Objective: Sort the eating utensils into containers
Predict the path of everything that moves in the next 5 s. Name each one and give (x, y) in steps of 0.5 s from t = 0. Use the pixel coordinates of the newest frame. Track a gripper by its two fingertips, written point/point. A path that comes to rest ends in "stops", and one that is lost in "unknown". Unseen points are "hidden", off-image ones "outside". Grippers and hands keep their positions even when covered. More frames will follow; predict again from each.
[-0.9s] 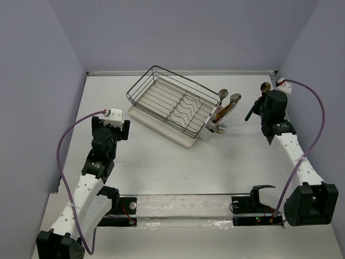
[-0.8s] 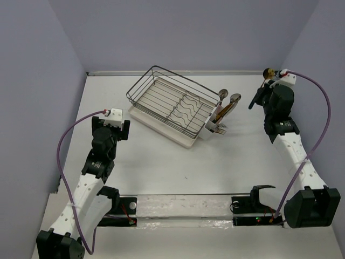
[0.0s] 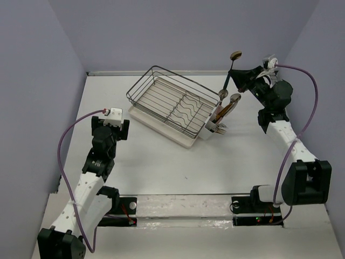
gold spoon with dark green handle: (231, 71) (229, 80) (228, 83) (228, 79) (242, 73) (249, 74) (239, 82) (231, 89) (228, 96) (225, 103) (224, 108)
robot's left gripper: (101, 121)/(121, 124) (102, 121)/(122, 124) (109, 110)/(128, 115) (110, 110)/(130, 115) (110, 110)/(130, 115) (109, 111)/(129, 116) (109, 111)/(129, 116) (109, 112)/(129, 117) stops
robot's right gripper: (230, 70)/(230, 70) (228, 82)/(228, 82) (228, 82)/(228, 82) (226, 83)/(226, 83) (257, 59)/(257, 59) (247, 77)/(247, 77) (236, 84)/(236, 84) (230, 88)/(230, 88) (225, 94)/(225, 94) (221, 99)/(225, 97) (224, 94)/(233, 91)

